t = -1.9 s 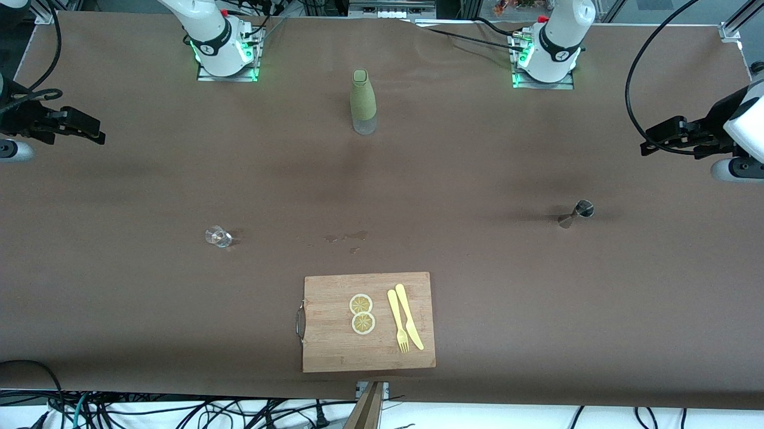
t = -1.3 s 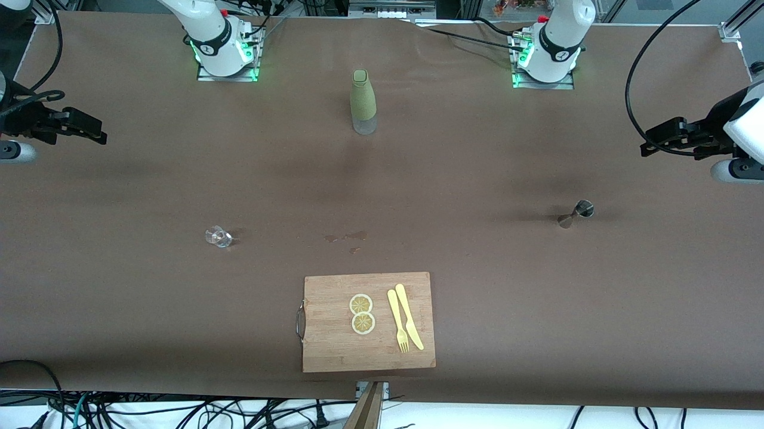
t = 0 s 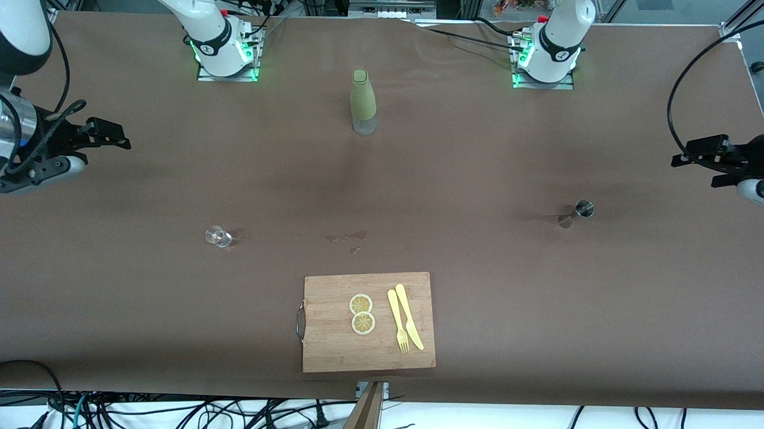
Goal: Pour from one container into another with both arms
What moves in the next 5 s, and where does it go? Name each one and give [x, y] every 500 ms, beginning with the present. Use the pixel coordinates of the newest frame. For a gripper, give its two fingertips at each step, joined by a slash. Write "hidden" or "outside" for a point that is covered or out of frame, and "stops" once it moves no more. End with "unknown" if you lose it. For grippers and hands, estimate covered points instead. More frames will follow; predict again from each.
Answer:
small clear glass: [218, 237] [218, 237] [218, 237] [218, 237] [218, 237] [218, 237] [218, 237] [218, 237] [218, 235] [235, 234] [262, 236]
robot's left gripper: [674, 162]/[711, 181] [675, 169]/[688, 200] [643, 183]/[642, 216] [610, 196]/[611, 227] [590, 201]/[595, 232] [577, 202]/[582, 232] [572, 203]/[576, 232] [571, 203]/[575, 232] [570, 203]/[573, 230] [568, 208]/[570, 225] [567, 213]/[568, 220]
robot's right gripper: [87, 161]/[126, 146] [104, 186]/[122, 155] [132, 217]/[136, 182] [171, 249]/[177, 215] [195, 255]/[202, 224] [216, 254]/[222, 224] [227, 252]/[232, 224] [234, 244]/[236, 232] [235, 240]/[236, 236] [256, 238]/[256, 233] [284, 237]/[284, 232]

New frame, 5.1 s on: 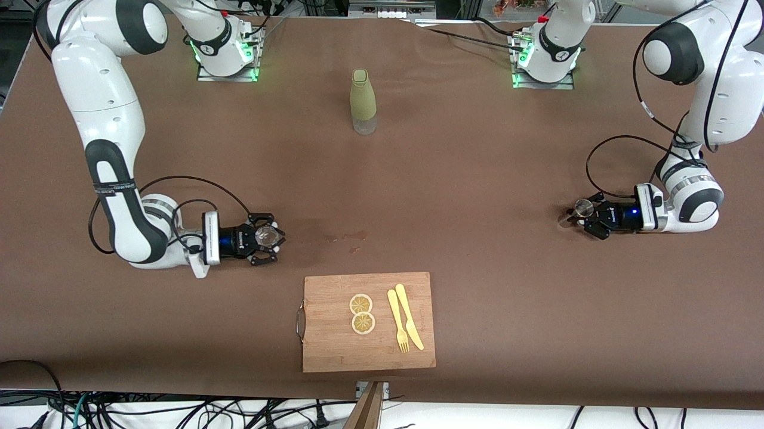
small clear glass: [267, 237] [297, 237] [324, 236] [348, 233] [366, 229] [382, 224] [399, 219] stops
metal jigger: [575, 214] [574, 214] [551, 220] [508, 229] [474, 231] [447, 229] [421, 227] stops
robot's left gripper: [567, 213]/[568, 220] [567, 213]/[567, 220] [548, 217]/[548, 223] [498, 230]/[498, 237] [448, 228]/[448, 235] [422, 228]/[422, 235] [410, 225]/[410, 231] stops
robot's right gripper: [290, 238]/[290, 233] [319, 239]/[319, 234] [348, 239]/[348, 233] [367, 239]/[367, 234] [394, 232]/[394, 227] [411, 228]/[411, 223] [415, 226]/[415, 221] [409, 230]/[409, 225] stops

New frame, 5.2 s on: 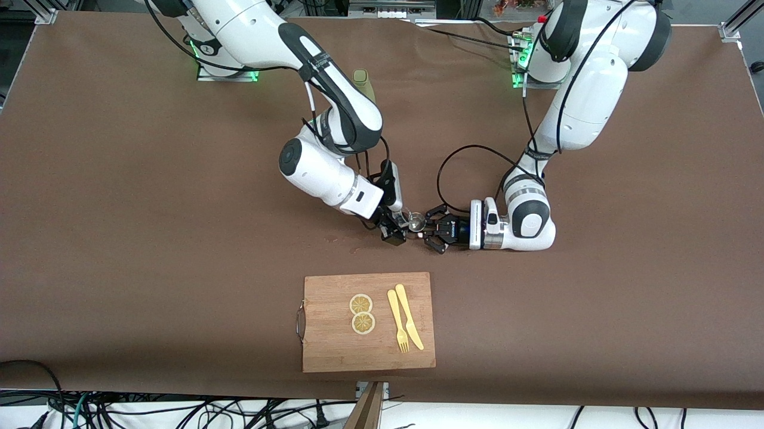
small clear glass: [403, 220] [405, 221] [406, 221] [406, 222] [404, 222] [397, 220] [388, 218] [362, 225] [316, 231] [252, 228] [199, 219]
metal jigger: [414, 226] [414, 226] [414, 226] [414, 226] [414, 226] [414, 227] [413, 228] [429, 234] [486, 235] [550, 226] [581, 217]
robot's left gripper: [408, 224]/[407, 231] [407, 225]/[407, 232] [407, 226]/[407, 233] [407, 226]/[407, 233] [407, 226]/[407, 233] [407, 226]/[407, 233] [407, 226]/[407, 233] [423, 234]/[423, 241] [478, 232]/[478, 239] [549, 224]/[550, 231] [576, 216]/[577, 222]
robot's right gripper: [408, 233]/[408, 228] [411, 234]/[410, 230] [410, 234]/[409, 230] [409, 235]/[408, 231] [408, 236]/[407, 232] [406, 236]/[406, 232] [395, 233]/[395, 229] [376, 235]/[376, 230] [334, 239]/[333, 234] [272, 230]/[272, 226] [211, 223]/[212, 218]

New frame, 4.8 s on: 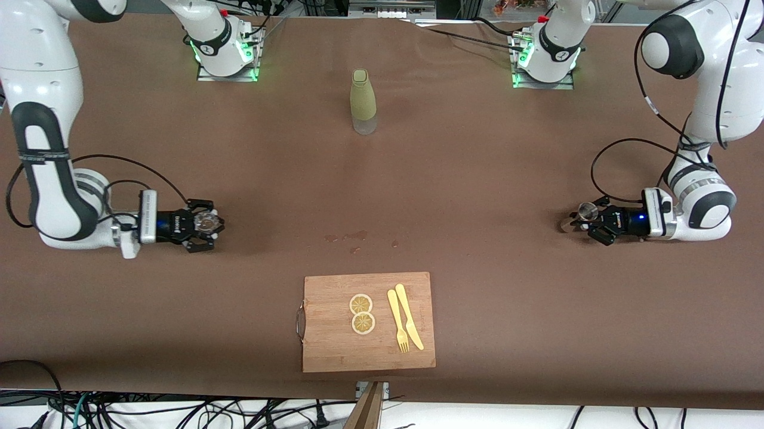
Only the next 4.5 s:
small clear glass: [208, 223] [186, 214] [195, 211] stops
robot's left gripper: [571, 216]/[571, 223] [577, 215]/[578, 222] [577, 212]/[578, 218] [578, 210]/[580, 221] [600, 205]/[600, 236] [638, 207]/[638, 238] [624, 194]/[644, 218] [641, 188]/[679, 219] [659, 167]/[714, 182] [661, 163]/[711, 165]
robot's right gripper: [228, 227]/[228, 222] [205, 218]/[206, 214] [214, 219]/[215, 206] [194, 217]/[193, 187] [154, 205]/[151, 174] [135, 203]/[132, 171] [109, 194]/[117, 163] [75, 155]/[106, 133] [77, 141]/[121, 136] [68, 150]/[112, 149]

